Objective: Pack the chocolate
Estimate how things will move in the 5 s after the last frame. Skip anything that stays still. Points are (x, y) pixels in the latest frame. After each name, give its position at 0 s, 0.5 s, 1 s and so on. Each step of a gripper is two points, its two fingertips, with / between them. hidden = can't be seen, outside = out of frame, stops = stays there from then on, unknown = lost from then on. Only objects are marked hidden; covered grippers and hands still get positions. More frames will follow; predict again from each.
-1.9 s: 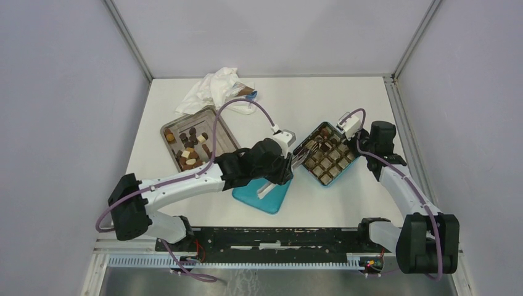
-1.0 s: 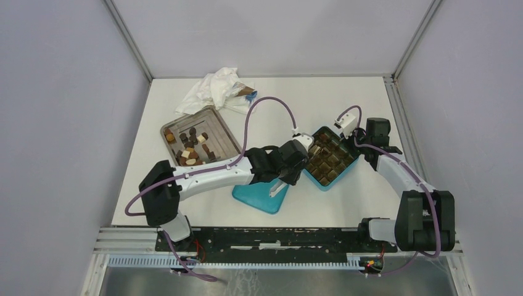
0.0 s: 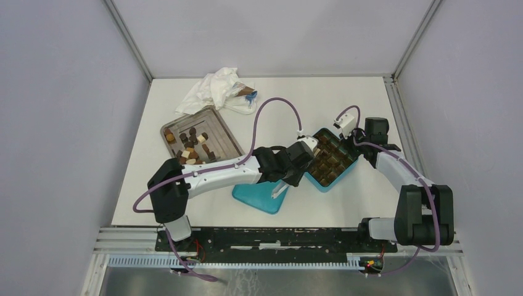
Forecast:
metal tongs with white handle: (297, 170) (294, 170) (291, 169) (256, 160) (223, 155) (222, 160) (232, 163) (234, 163) (234, 161) (234, 158) (226, 158)
blue chocolate box with compartments: (327, 160) (326, 161) (326, 161) (326, 161) (325, 161) (325, 161) (325, 162) (325, 164) (329, 157) (334, 148) (332, 154)
robot's left gripper: (293, 175)/(299, 179) (291, 175)/(298, 180) (290, 174)/(297, 178) (255, 162)/(263, 165) (217, 160)/(225, 161) (226, 165)/(233, 165) (233, 168)/(239, 168) (235, 168)/(240, 168) (237, 165)/(242, 166) (235, 162)/(241, 162) (228, 161)/(235, 162)
robot's right gripper: (345, 145)/(345, 145) (344, 146)/(345, 145) (343, 146)/(347, 142) (333, 146)/(338, 139) (327, 146)/(331, 138) (334, 147)/(340, 140) (335, 141)/(340, 136) (333, 142)/(333, 142) (347, 126)/(347, 126) (352, 126)/(352, 126) (348, 143)/(348, 143)

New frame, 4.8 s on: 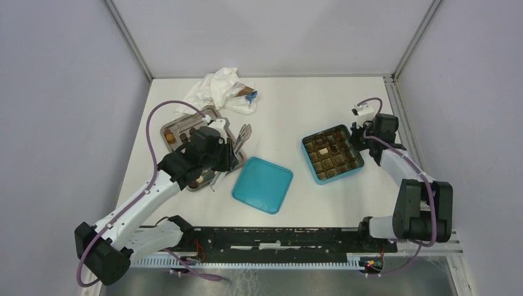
metal tongs with white handle: (231, 158) (219, 159) (208, 160) (208, 161) (207, 161) (207, 160) (206, 159) (205, 157) (204, 153) (214, 152) (225, 150)
robot's left gripper: (231, 161)/(237, 161) (222, 164)/(230, 164) (206, 164)/(214, 164) (203, 168)/(212, 168) (200, 170)/(211, 169) (200, 168)/(208, 167) (200, 167)/(207, 166) (200, 164)/(206, 163) (205, 155)/(211, 154) (215, 157)/(221, 156) (224, 154)/(230, 153)
robot's right gripper: (350, 138)/(350, 138) (343, 141)/(352, 139) (336, 135)/(349, 126) (333, 139)/(345, 130) (332, 140)/(343, 131) (332, 141)/(343, 132) (332, 141)/(343, 132) (332, 142)/(343, 133) (334, 144)/(347, 135) (344, 146)/(354, 140) (347, 142)/(349, 141)

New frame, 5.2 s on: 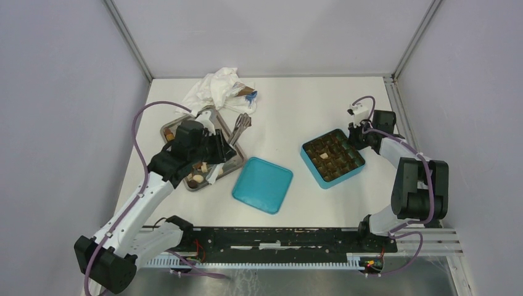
metal tongs with white handle: (229, 149) (260, 159) (286, 168) (297, 169) (296, 170) (295, 171) (294, 172) (290, 171) (284, 170) (267, 167) (257, 165)
robot's left gripper: (230, 153)/(236, 153) (262, 164)/(267, 166) (287, 172)/(292, 175) (296, 173)/(302, 176) (293, 175)/(298, 178) (292, 178)/(298, 181) (290, 179)/(296, 182) (290, 179)/(298, 183) (284, 171)/(290, 175) (263, 167)/(270, 170) (254, 167)/(261, 169)
robot's right gripper: (348, 141)/(348, 141) (354, 132)/(354, 132) (354, 133)/(354, 133) (352, 136)/(352, 136) (352, 137)/(352, 137) (351, 138)/(351, 138) (351, 138)/(351, 138) (351, 140)/(351, 140) (347, 144)/(347, 144) (347, 134)/(347, 134) (343, 135)/(343, 135)

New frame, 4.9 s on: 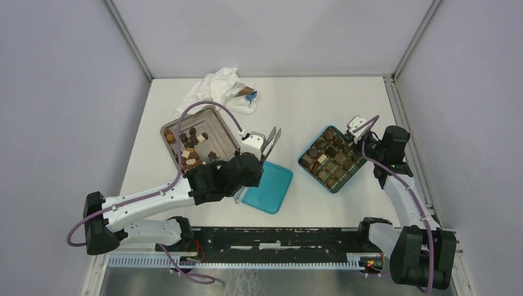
metal tongs with white handle: (257, 165) (253, 165) (247, 167) (243, 166) (242, 165) (232, 164) (218, 161) (210, 161) stops
robot's left gripper: (255, 167)/(262, 170) (251, 167)/(258, 169) (243, 169)/(251, 171) (240, 168)/(248, 170) (239, 167)/(246, 169) (230, 165)/(238, 167) (210, 166)/(219, 165) (204, 169)/(213, 167) stops
robot's right gripper: (344, 135)/(344, 135) (342, 136)/(342, 136) (341, 142)/(341, 142) (350, 127)/(350, 127) (345, 131)/(345, 131) (339, 144)/(339, 144) (338, 131)/(350, 122) (333, 140)/(344, 131) stops

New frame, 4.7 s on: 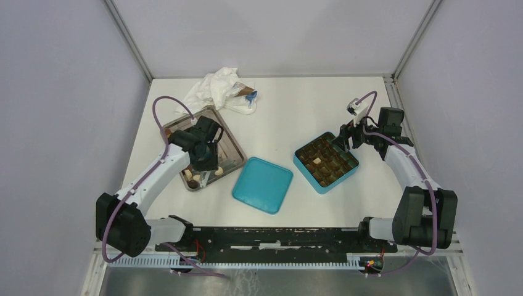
metal tongs with white handle: (208, 161) (208, 161) (208, 161) (209, 161) (226, 157) (255, 161) (268, 165) (272, 167) (274, 168) (276, 170) (279, 171)
robot's left gripper: (203, 171)/(214, 170) (202, 170)/(213, 170) (204, 172)/(212, 171) (204, 169)/(212, 168) (226, 160)/(232, 160) (257, 166)/(263, 167) (269, 170)/(275, 173) (272, 173)/(278, 175) stops
robot's right gripper: (332, 141)/(343, 131) (332, 141)/(343, 131) (332, 141)/(343, 131) (332, 141)/(343, 131) (338, 141)/(349, 131) (345, 150)/(351, 144) (343, 149)/(349, 144) (334, 147)/(338, 143) (334, 144)/(336, 142) (337, 139)/(337, 139) (343, 132)/(343, 132)

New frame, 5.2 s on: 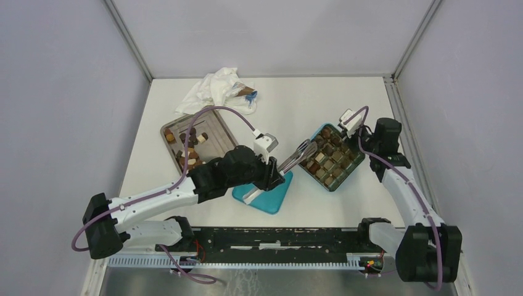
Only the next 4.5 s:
metal tongs with white handle: (279, 172) (289, 172) (302, 170) (310, 171) (318, 173) (319, 173) (320, 173) (311, 168) (259, 155) (213, 153)
blue chocolate box with compartments: (330, 157) (325, 164) stops
robot's left gripper: (279, 175)/(284, 179) (287, 177)/(292, 180) (300, 175)/(305, 179) (314, 175)/(320, 178) (315, 175)/(321, 178) (315, 176)/(322, 180) (314, 175)/(322, 179) (309, 172)/(315, 176) (250, 155)/(257, 157) (201, 154)/(208, 153)
robot's right gripper: (340, 133)/(340, 133) (338, 144)/(338, 144) (340, 141)/(348, 137) (351, 136)/(360, 132) (351, 137)/(360, 133) (351, 137)/(360, 133) (350, 137)/(359, 133) stops

